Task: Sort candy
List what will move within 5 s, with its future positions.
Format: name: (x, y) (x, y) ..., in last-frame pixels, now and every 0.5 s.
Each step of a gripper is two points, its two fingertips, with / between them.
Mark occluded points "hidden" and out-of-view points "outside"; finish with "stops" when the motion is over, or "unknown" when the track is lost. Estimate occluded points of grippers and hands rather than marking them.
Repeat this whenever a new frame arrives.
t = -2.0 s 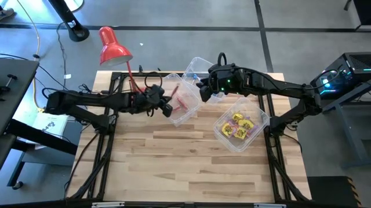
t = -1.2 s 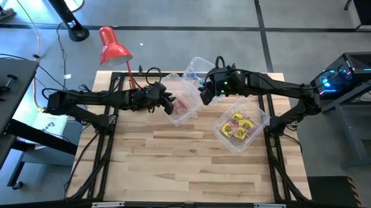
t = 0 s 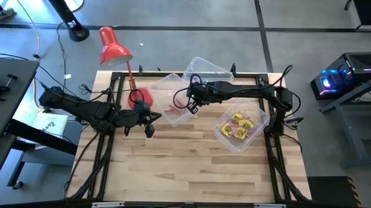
clear container with pink candies: (173, 100) (168, 106) (166, 106) (165, 105) (164, 105) (161, 104) (160, 103) (160, 103) (158, 103) (156, 103) (155, 103)
clear container with blue lollipops: (207, 80) (207, 80) (205, 88) (203, 96) (201, 104) (193, 112) (192, 112) (191, 112) (188, 113) (185, 113) (184, 114)
clear container with yellow candies: (241, 125) (241, 125) (242, 125) (242, 126) (242, 127) (243, 127) (243, 127) (241, 127) (233, 125) (225, 123) (219, 122)
robot's left gripper: (161, 115)/(161, 115) (160, 114)/(160, 114) (157, 111)/(157, 111) stops
robot's right gripper: (197, 99)/(197, 99) (186, 122)/(186, 122) (204, 91)/(204, 91) (214, 101)/(214, 101) (190, 119)/(190, 119) (174, 123)/(174, 123) (198, 82)/(198, 82) (236, 102)/(236, 102) (240, 114)/(240, 114) (213, 106)/(213, 106) (207, 103)/(207, 103)

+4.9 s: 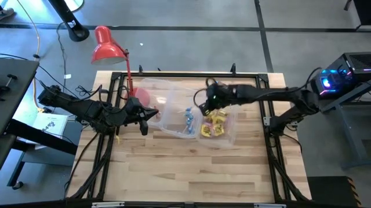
robot's left gripper: (158, 111)/(158, 111) (158, 110)/(158, 110) (158, 109)/(158, 109) (158, 108)/(158, 108) (157, 106)/(157, 106) (157, 106)/(157, 106) (156, 103)/(156, 103) (159, 97)/(159, 97) stops
robot's right gripper: (204, 106)/(204, 106) (221, 75)/(221, 75) (225, 73)/(226, 73) (213, 81)/(218, 80) (211, 85)/(216, 83) (217, 87)/(218, 87) (213, 76)/(214, 75) (188, 107)/(189, 106) (185, 105)/(188, 102) (219, 80)/(225, 78) (224, 90)/(230, 88)

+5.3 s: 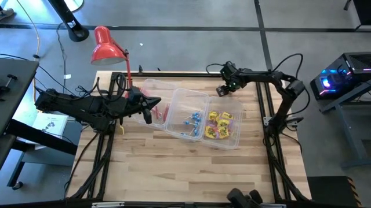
pink candy stick: hidden (227, 88) (212, 91) (197, 94) (190, 102) (188, 105) (176, 100) (157, 98) (152, 102) (156, 107) (157, 108)
robot's left gripper: (161, 99)/(161, 99) (162, 97)/(162, 97) (164, 84)/(166, 87) (181, 86)/(183, 93) (190, 94)/(189, 101) (190, 99)/(189, 101) (184, 94)/(184, 94) (149, 95)/(149, 95) (152, 99)/(156, 103) (157, 114)/(157, 119) (167, 149)/(167, 149)
robot's right gripper: (225, 94)/(230, 92) (230, 90)/(230, 90) (216, 80)/(216, 80) (196, 94)/(196, 94) (189, 105)/(189, 105) (188, 107)/(188, 107) (191, 104)/(190, 101) (193, 103)/(194, 98) (196, 95)/(197, 91) (196, 118)/(196, 117) (215, 157)/(215, 157)

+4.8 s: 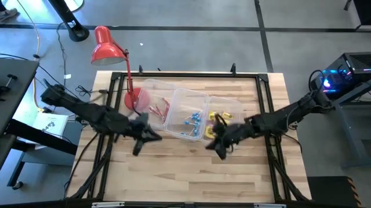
clear container with pink candies: (155, 104) (157, 98) (157, 92) (154, 88) (154, 88) (156, 88) (159, 90) (161, 93) stops
clear container with blue lollipops: (187, 114) (188, 109) (189, 102) (188, 95) (188, 95) (189, 95) (193, 94) (198, 95) stops
clear container with yellow candies: (223, 122) (223, 117) (223, 112) (222, 109) (222, 109) (223, 109) (227, 109) (231, 110) (232, 109) (234, 105) (234, 103)
blue lollipop: (189, 123) (194, 115) (197, 107) (193, 99) (193, 99) (193, 99) (197, 99) (201, 99) stops
pink candy stick: (158, 110) (155, 105) (152, 100) (150, 96) (150, 96) (152, 96) (157, 98) (160, 101) stops
robot's left gripper: (161, 136)/(161, 136) (173, 146)/(173, 146) (182, 134)/(182, 134) (185, 123)/(185, 123) (154, 106)/(154, 106) (133, 92)/(133, 92) (142, 95)/(142, 95) (148, 107)/(148, 107) (155, 101)/(155, 101) (169, 129)/(169, 129) (179, 125)/(179, 125)
robot's right gripper: (204, 146)/(204, 146) (221, 160)/(221, 160) (217, 140)/(217, 140) (216, 137)/(216, 137) (215, 128)/(215, 128) (211, 121)/(211, 121) (210, 122)/(210, 122) (211, 122)/(211, 122) (216, 143)/(216, 143) (223, 126)/(223, 126) (218, 125)/(218, 125)

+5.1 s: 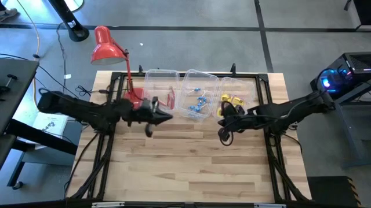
robot's left gripper: (175, 119)/(175, 119) (158, 121)/(158, 121) (156, 120)/(156, 120) (156, 118)/(156, 118) (156, 118)/(156, 118) (155, 118)/(155, 118) (146, 116)/(146, 116) (145, 112)/(145, 112) stops
robot's right gripper: (218, 123)/(218, 123) (217, 121)/(217, 121) (225, 127)/(225, 127) (219, 120)/(219, 120) (226, 125)/(226, 125) (227, 126)/(227, 126) (228, 125)/(228, 125) (237, 122)/(237, 122) stops

